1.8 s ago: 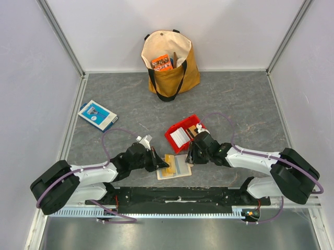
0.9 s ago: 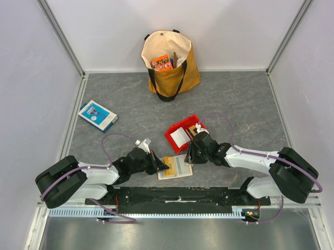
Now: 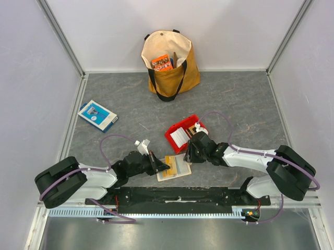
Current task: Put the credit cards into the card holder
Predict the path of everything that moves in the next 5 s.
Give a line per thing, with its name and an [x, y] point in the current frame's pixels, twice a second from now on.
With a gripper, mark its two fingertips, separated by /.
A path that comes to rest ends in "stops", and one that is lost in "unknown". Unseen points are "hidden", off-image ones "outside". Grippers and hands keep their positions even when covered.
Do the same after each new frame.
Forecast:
gold credit card: [170, 165] [169, 166] [169, 167] [172, 167] [172, 167] [172, 168] [172, 168] [172, 168] [176, 168] [178, 169] [178, 170]
robot's left gripper: [170, 167]/[170, 167] [169, 168]/[169, 168] [168, 168]/[168, 168] [172, 168]/[172, 168] [171, 171]/[171, 171] [170, 171]/[170, 171] [170, 171]/[170, 171] [169, 172]/[169, 172] [171, 171]/[171, 171] [178, 171]/[179, 171] [174, 174]/[178, 171]

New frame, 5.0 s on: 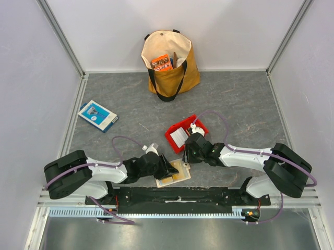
beige card holder: [173, 172] [175, 172] [176, 173] [178, 173] [175, 173] [173, 171] [171, 170] [167, 168] stops
gold credit card: [177, 170] [182, 170] [184, 171] [185, 170] [182, 170] [180, 169] [178, 168] [174, 169] stops
robot's left gripper: [174, 174]/[178, 171] [178, 172]/[184, 170] [180, 173]/[188, 171] [181, 173]/[185, 172] [180, 172]/[189, 170] [174, 172]/[184, 169] [172, 169]/[185, 168] [168, 168]/[182, 168] [162, 164]/[176, 163] [139, 167]/[154, 163] [148, 167]/[158, 164]
robot's right gripper: [183, 159]/[188, 159] [183, 160]/[188, 159] [185, 159]/[188, 159] [185, 159]/[188, 158] [185, 158]/[188, 158] [185, 158]/[188, 158] [188, 162]/[192, 162] [185, 161]/[187, 160] [179, 165]/[181, 164] stops

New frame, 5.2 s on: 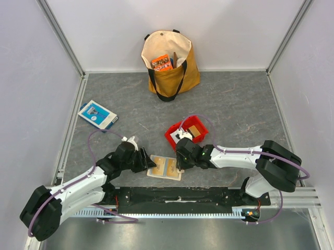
gold credit card: [173, 169] [173, 169] [175, 169] [176, 171] [173, 170] [167, 167] [165, 167] [166, 167] [167, 167] hidden hidden
robot's left gripper: [150, 167]/[156, 165] [153, 166]/[153, 166] [158, 162]/[158, 162] [160, 164]/[160, 164] [156, 162]/[156, 162] [153, 161]/[153, 161] [152, 162]/[152, 162] [152, 163]/[152, 163] [157, 162]/[157, 162] [169, 165]/[169, 165] [168, 167]/[176, 169]
robot's right gripper: [177, 166]/[180, 165] [177, 166]/[180, 165] [178, 165]/[181, 164] [182, 161]/[187, 161] [185, 167]/[191, 166] [180, 166]/[186, 165] [167, 170]/[177, 168] [175, 166]/[180, 165] [184, 168]/[184, 168] stops

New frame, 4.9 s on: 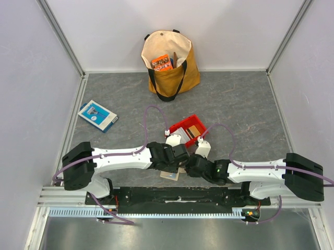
robot's left gripper: [168, 167]/[175, 168] [168, 166]/[177, 168] [166, 169]/[174, 170] [167, 167]/[167, 167] [168, 168]/[168, 168] [169, 168]/[169, 168] stops
robot's right gripper: [186, 168]/[186, 168] [186, 168]/[186, 168] [186, 168]/[186, 168] [182, 166]/[182, 166] [176, 167]/[177, 167] [172, 167]/[176, 166] [175, 161]/[178, 161] [184, 164]/[185, 164] [182, 168]/[183, 168] [178, 168]/[179, 168] [177, 168]/[178, 168]

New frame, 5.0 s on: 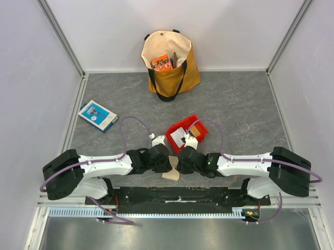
robot's left gripper: [169, 168]/[171, 168] [168, 168]/[171, 168] [168, 168]/[171, 168] [168, 168]/[170, 168] [167, 168]/[170, 168] [162, 169]/[165, 170] [160, 171]/[164, 171] [161, 171]/[165, 171] [162, 171]/[165, 172] [162, 171]/[165, 172] [161, 171]/[170, 172]

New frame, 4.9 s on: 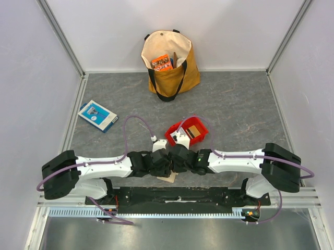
robot's left gripper: [161, 171]/[170, 172] [154, 170]/[167, 172] [150, 173]/[163, 174] [159, 172]/[166, 173] [162, 173]/[167, 173] stops
robot's right gripper: [171, 167]/[172, 167] [178, 168]/[179, 168] [177, 171]/[178, 170] [174, 171]/[175, 171] [174, 171]/[175, 171] [174, 170]/[175, 170] [174, 168]/[175, 168] [175, 168]/[176, 168] [174, 169]/[175, 169] [174, 168]/[175, 168] [178, 169]/[180, 169]

